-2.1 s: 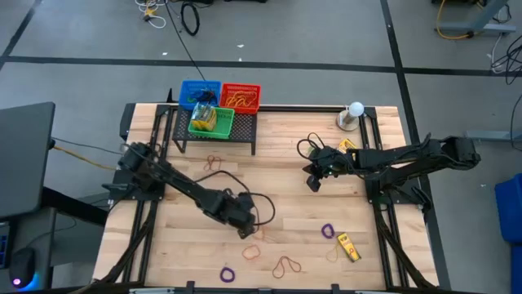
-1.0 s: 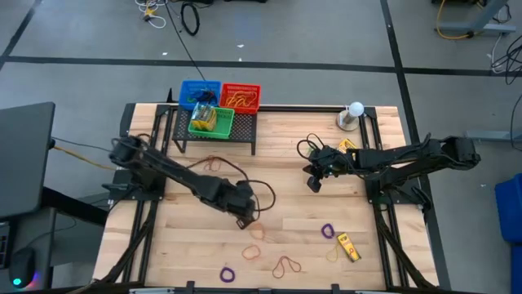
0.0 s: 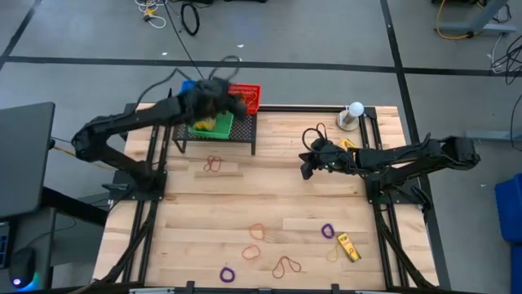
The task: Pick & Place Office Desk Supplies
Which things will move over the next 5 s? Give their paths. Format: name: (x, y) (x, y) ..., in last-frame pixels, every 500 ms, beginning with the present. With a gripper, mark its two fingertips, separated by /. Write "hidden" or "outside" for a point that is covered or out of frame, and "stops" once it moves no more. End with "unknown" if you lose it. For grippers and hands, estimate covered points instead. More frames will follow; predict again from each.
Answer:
purple hair tie: (328, 231) (328, 231) (328, 231) (328, 231) (328, 231) (328, 231) (328, 231) (328, 231) hidden hidden (310, 216)
robot's left gripper: (243, 97)/(243, 97) (241, 91)/(241, 91) (237, 89)/(241, 91) (240, 86)/(244, 90) (262, 133)/(262, 134) (258, 152)/(258, 152) (250, 157)/(251, 157) (250, 155)/(250, 155) stops
robot's right gripper: (299, 156)/(299, 156) (302, 150)/(302, 150) (302, 149)/(302, 149) (304, 146)/(304, 146) (304, 146)/(304, 146) (303, 158)/(303, 157) (305, 172)/(307, 169) (318, 201)/(320, 191) (325, 230)/(323, 221) (325, 229)/(324, 225) (306, 213)/(306, 212)

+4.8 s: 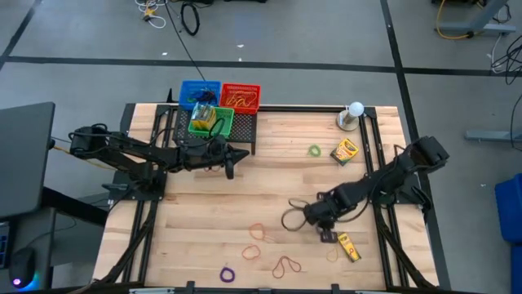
purple hair tie: (321, 229) (293, 195) (270, 167) (268, 164) (260, 147) (235, 98) (209, 78) (203, 90) (202, 95) stops
robot's left gripper: (249, 152)/(250, 153) (248, 154)/(250, 156) (259, 160)/(262, 166) (267, 164)/(268, 166) (259, 153)/(259, 153) (232, 97)/(232, 98) (207, 74)/(207, 74) (197, 86)/(198, 86) (190, 90)/(195, 90) (191, 86)/(195, 87) (230, 118)/(230, 118)
robot's right gripper: (320, 227)/(320, 226) (283, 186)/(284, 186) (273, 163)/(274, 163) (271, 161)/(272, 161) (269, 164)/(274, 160) (270, 164)/(273, 162) (271, 163)/(272, 163) (272, 160)/(272, 160) (272, 160)/(272, 159) (272, 160)/(272, 160) (282, 156)/(282, 156)

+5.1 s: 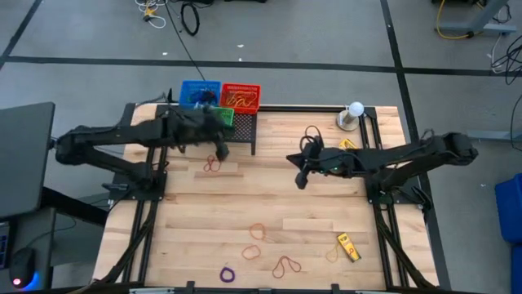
robot's left gripper: (237, 128)/(238, 128) (255, 164)/(255, 164) (256, 186)/(256, 187) (248, 201)/(248, 202) (245, 210)/(246, 213) (252, 215)/(253, 220) (249, 222)/(251, 228) (251, 225)/(253, 230) (253, 225)/(253, 226) (255, 210)/(255, 210) (252, 120)/(252, 120)
robot's right gripper: (286, 157)/(286, 157) (301, 162)/(301, 161) stops

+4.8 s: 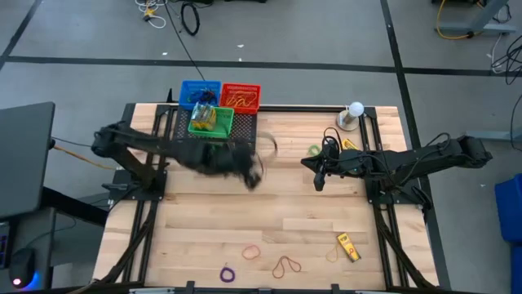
orange rubber band: hidden (247, 93) (246, 95) (245, 98) (243, 99) stops
robot's left gripper: (256, 164)/(256, 164) (240, 76)/(240, 76) (238, 88)/(239, 89) (237, 85)/(242, 89) (261, 121)/(261, 122) (259, 161)/(259, 161) (256, 168)/(256, 168) stops
robot's right gripper: (301, 162)/(302, 160) (301, 162)/(302, 160) (301, 162)/(302, 161) (301, 162)/(302, 160) (302, 158)/(303, 157) (301, 156)/(301, 155) (291, 182)/(291, 182) (288, 240)/(289, 235) (282, 257)/(282, 249) (287, 263)/(287, 255) (286, 260)/(286, 257)

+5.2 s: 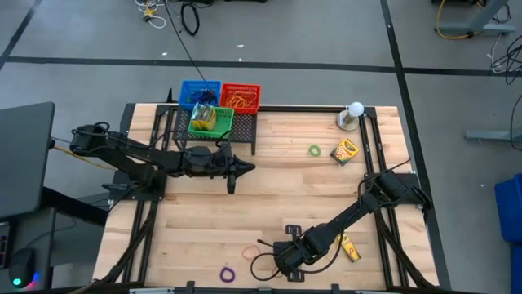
long red rubber band: (286, 266) (286, 266) (286, 266) (286, 266) (286, 266) hidden hidden (270, 207) (266, 199) (261, 193) (253, 160)
robot's left gripper: (255, 166)/(255, 167) (255, 166)/(256, 167) (256, 170)/(257, 172) (257, 172)/(257, 175) (257, 172)/(257, 175) (257, 173)/(257, 175) (257, 176)/(257, 178) (257, 188)/(257, 191) (260, 185)/(262, 196) (259, 188)/(260, 193) (256, 169)/(256, 169)
robot's right gripper: (287, 258)/(287, 258) (289, 238)/(289, 238) (283, 252)/(283, 245) (285, 257)/(285, 251) (284, 256)/(284, 252) (286, 255)/(286, 253) (288, 251)/(288, 251) (282, 221)/(282, 220) (272, 193)/(272, 193) (263, 191)/(263, 191) (274, 188)/(276, 183)

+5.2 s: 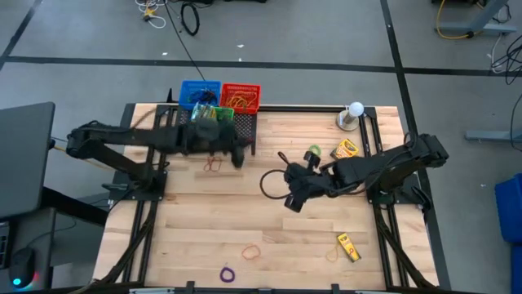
long red rubber band: (250, 147) (246, 102) (245, 98) (243, 99) (242, 100) (241, 100) (241, 100) hidden hidden (241, 100) (241, 100)
robot's left gripper: (254, 142)/(254, 142) (242, 96)/(242, 96) (241, 94)/(242, 94) (233, 87)/(238, 89) (233, 91)/(240, 94) (228, 89)/(236, 91) (230, 87)/(237, 86) (235, 86)/(239, 89) (271, 105)/(271, 105) (281, 133)/(281, 133) (275, 166)/(275, 166)
robot's right gripper: (285, 181)/(286, 178) (285, 166)/(285, 165) (294, 159)/(294, 159) (299, 154)/(299, 154) (298, 153)/(298, 152) (298, 148)/(298, 147) (298, 148)/(298, 148) (299, 149)/(299, 148) (313, 147)/(313, 147) (318, 167)/(318, 167) (315, 165)/(315, 164)

